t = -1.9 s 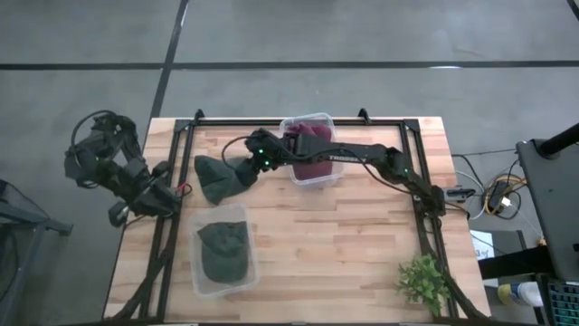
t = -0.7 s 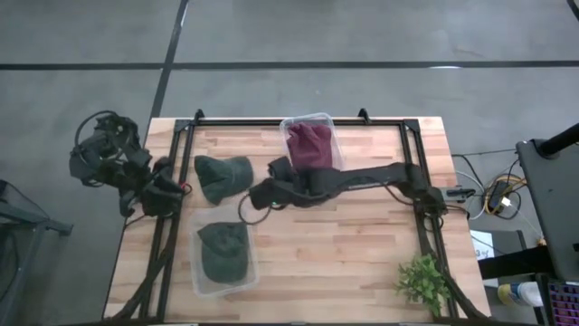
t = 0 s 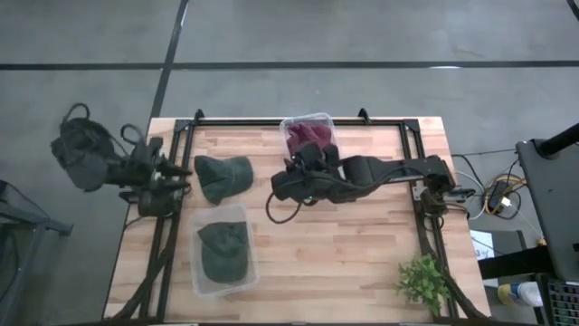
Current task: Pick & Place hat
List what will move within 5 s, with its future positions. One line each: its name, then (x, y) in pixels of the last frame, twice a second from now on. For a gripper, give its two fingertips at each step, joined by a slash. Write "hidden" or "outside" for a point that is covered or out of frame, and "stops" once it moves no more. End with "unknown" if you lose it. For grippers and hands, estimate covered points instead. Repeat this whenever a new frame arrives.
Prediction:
dark green baseball cap: (223, 177) (223, 177) (223, 177) (223, 177) (223, 177) (223, 177) (223, 177) (222, 177) (218, 178) (208, 178) (207, 178)
robot's left gripper: (194, 179)/(193, 189) (227, 157)/(228, 165) (245, 149)/(247, 156) (255, 149)/(257, 154) (249, 165)/(253, 168) (250, 159)/(255, 162) (238, 153)/(245, 153) (243, 158)/(250, 159) (236, 168)/(243, 169) (228, 166)/(235, 168) (236, 166)/(243, 168)
robot's right gripper: (285, 159)/(291, 156) (317, 146)/(322, 141) (362, 141)/(364, 139) (368, 148)/(370, 146) (366, 152)/(367, 151) stops

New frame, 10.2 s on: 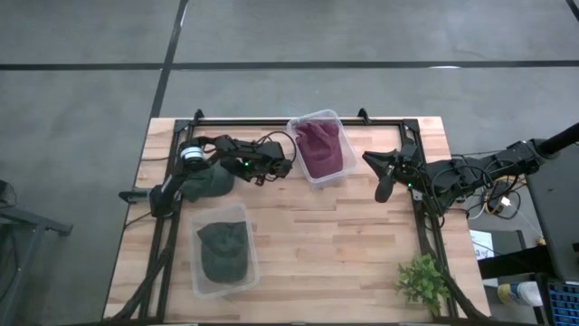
dark green baseball cap: (205, 177) (205, 176) (204, 175) (203, 174) (203, 173) (202, 173) (199, 175) (209, 171) (242, 156) (258, 156) (272, 162)
robot's left gripper: (231, 169)/(236, 172) (230, 166)/(236, 169) (228, 165)/(233, 168) (228, 163)/(233, 166) (228, 160)/(233, 165) (227, 160)/(231, 165) (225, 164)/(226, 165) (232, 158)/(233, 158) (236, 139)/(236, 139) (227, 132)/(227, 132) (240, 162)/(240, 163)
robot's right gripper: (362, 156)/(363, 154) (362, 156)/(363, 154) (362, 156)/(363, 154) (362, 156)/(363, 154) (362, 156)/(363, 154) (361, 158)/(362, 156) (358, 170)/(359, 167) stops

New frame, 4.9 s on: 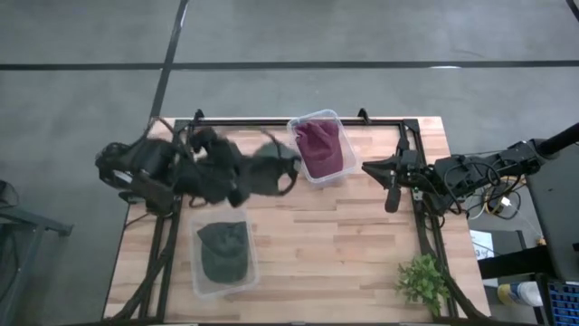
dark green baseball cap: (272, 168) (271, 134) (264, 121) (268, 133) (272, 177) (271, 214) (266, 231) (260, 220) (261, 204) (266, 189) (269, 179)
robot's left gripper: (237, 152)/(237, 153) (237, 155)/(237, 155) (237, 143)/(237, 143) (241, 151)/(241, 152) (248, 195)/(248, 196) (238, 223)/(238, 224) (218, 225)/(218, 225) (210, 219)/(210, 219) (210, 210)/(210, 210) (216, 200)/(216, 201) (228, 187)/(228, 188)
robot's right gripper: (361, 168)/(362, 165) (361, 170)/(361, 167) (361, 170)/(361, 168) (361, 170)/(361, 168) (361, 170)/(361, 168) (361, 170)/(361, 168) (361, 170)/(361, 168) (361, 169)/(361, 168) (338, 191)/(338, 188) (298, 206)/(298, 193) (284, 198)/(284, 182)

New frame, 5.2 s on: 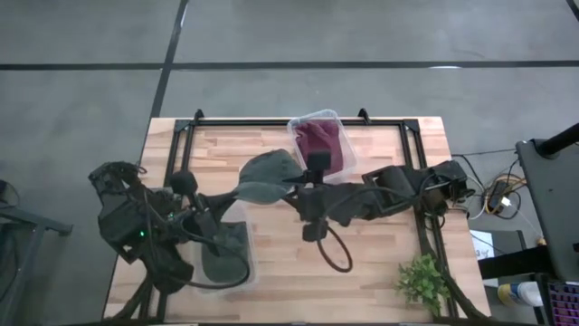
dark green baseball cap: (269, 177) (271, 170) (269, 172) (271, 168) (273, 177) (266, 190) (231, 228) (213, 243) (213, 235) (212, 227) (214, 226)
robot's left gripper: (228, 185)/(228, 186) (230, 179)/(230, 180) (232, 181)/(232, 181) (232, 181)/(232, 182) (231, 181)/(232, 184) (205, 153)/(207, 156) (203, 161)/(204, 164) (202, 164)/(203, 167) (202, 164)/(203, 167) stops
robot's right gripper: (283, 197)/(284, 182) (282, 207)/(283, 192) (273, 206)/(273, 192) (270, 184)/(271, 176) (273, 177)/(273, 176) (276, 185)/(276, 185) (244, 237)/(244, 237) (217, 253)/(217, 253) (216, 245)/(216, 245) (215, 233)/(215, 233) (216, 233)/(216, 232)

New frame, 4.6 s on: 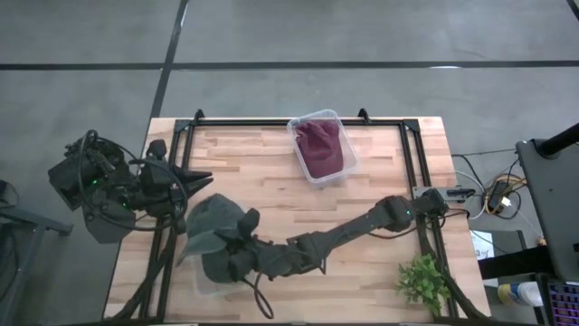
dark green baseball cap: (212, 225) (214, 226) (220, 231) (224, 243) (225, 245) (225, 245) (225, 245) (226, 246) (230, 249) stops
robot's left gripper: (202, 166)/(203, 169) (203, 169)/(203, 172) (203, 171)/(204, 174) (203, 172)/(204, 175) (204, 172)/(204, 176) (204, 173)/(204, 176) (204, 172)/(204, 175) (204, 171)/(205, 174) (206, 173)/(207, 177) (215, 214)/(216, 218) (244, 253)/(244, 256)
robot's right gripper: (215, 231)/(215, 231) (216, 233)/(216, 231) (223, 245)/(223, 235) (260, 263)/(257, 250) (248, 236)/(248, 228) (245, 231)/(245, 229) (237, 238)/(237, 236) (232, 246)/(232, 243) (236, 250)/(236, 247) (274, 225)/(274, 223) (299, 225)/(299, 222)

